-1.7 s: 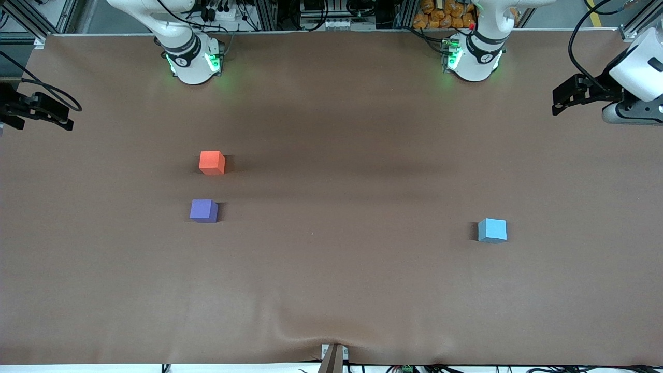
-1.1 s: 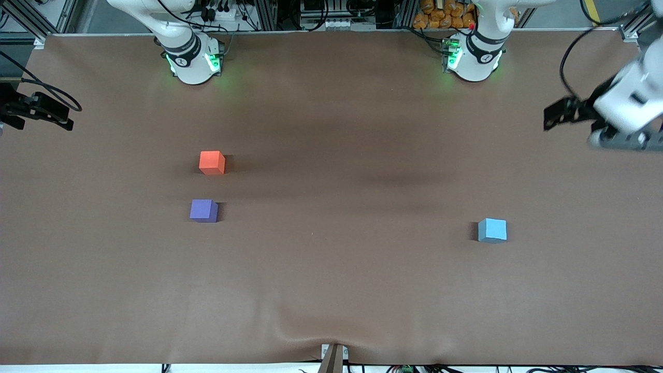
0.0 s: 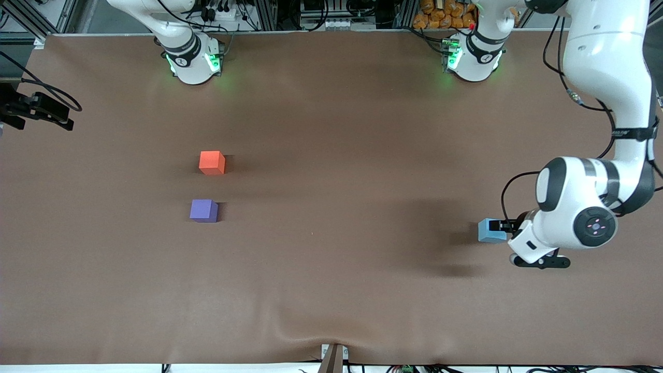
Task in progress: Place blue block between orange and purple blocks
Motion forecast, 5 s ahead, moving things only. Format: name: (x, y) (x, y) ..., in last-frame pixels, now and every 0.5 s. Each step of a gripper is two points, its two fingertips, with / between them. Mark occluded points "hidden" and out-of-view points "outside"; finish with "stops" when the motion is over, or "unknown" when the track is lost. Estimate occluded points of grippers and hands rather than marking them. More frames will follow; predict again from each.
light blue block: (492, 230) (491, 231) (490, 232) (489, 233) hidden hidden hidden (321, 171) stops
robot's left gripper: (495, 226)/(527, 226) (484, 229)/(514, 230) (479, 230)/(507, 231) (481, 233)/(499, 234) (428, 218)/(447, 218) (345, 174)/(363, 175) (320, 161)/(336, 163) (313, 173)/(342, 173) (386, 201)/(419, 195) (480, 205)/(516, 198) (536, 177)/(575, 173)
robot's right gripper: (26, 126)/(71, 126) (26, 126)/(71, 126) (26, 126)/(71, 126) (26, 126)/(71, 126) (26, 126)/(71, 126) (26, 126)/(70, 126) (26, 126)/(70, 127) (28, 127)/(72, 128) (50, 134)/(93, 133) (121, 130)/(160, 129) (211, 134)/(247, 137)

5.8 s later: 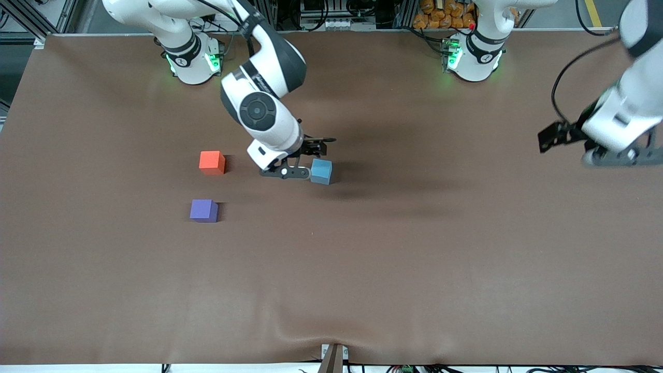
light blue block: (321, 171) (321, 171) (321, 171) (321, 171) (315, 172) (285, 178) (252, 182) (215, 184) (202, 184) stops
robot's left gripper: (542, 150)/(583, 149) (547, 124)/(592, 124) (550, 126)/(594, 127) (548, 134)/(592, 136) (551, 134)/(595, 136) (553, 134)/(598, 136) (552, 133)/(597, 136) (545, 132)/(591, 136) (538, 132)/(583, 137) stops
robot's right gripper: (288, 153)/(317, 154) (300, 160)/(327, 161) (304, 163)/(330, 167) (310, 166)/(335, 170) (316, 171)/(331, 173) (286, 169)/(302, 171) (241, 180)/(257, 183) (198, 185)/(214, 186) (189, 183)/(205, 183) stops

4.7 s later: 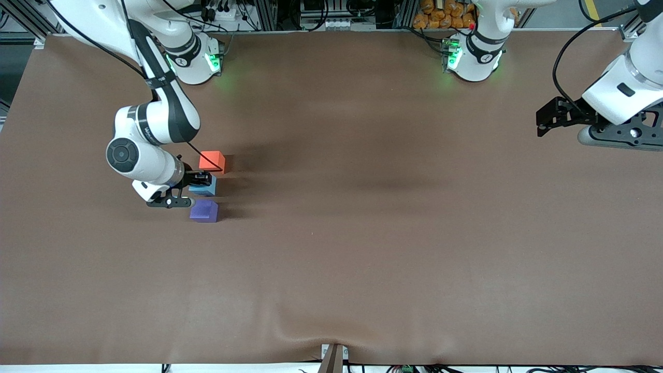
robot's left gripper: (540, 133)/(586, 138) (539, 136)/(583, 140) (537, 137)/(581, 141) (537, 137)/(581, 141) (537, 136)/(581, 140) (537, 136)/(581, 140) (539, 136)/(583, 140) (543, 136)/(587, 140) (546, 137)/(590, 139) (560, 140)/(604, 140) (551, 146)/(593, 146)
robot's right gripper: (192, 183)/(207, 183) (194, 184)/(209, 184) (197, 184)/(211, 184) (197, 184)/(211, 184) (190, 183)/(216, 183) (155, 186)/(187, 186) (63, 176)/(98, 179) (30, 146)/(73, 148) (39, 124)/(83, 126) stops

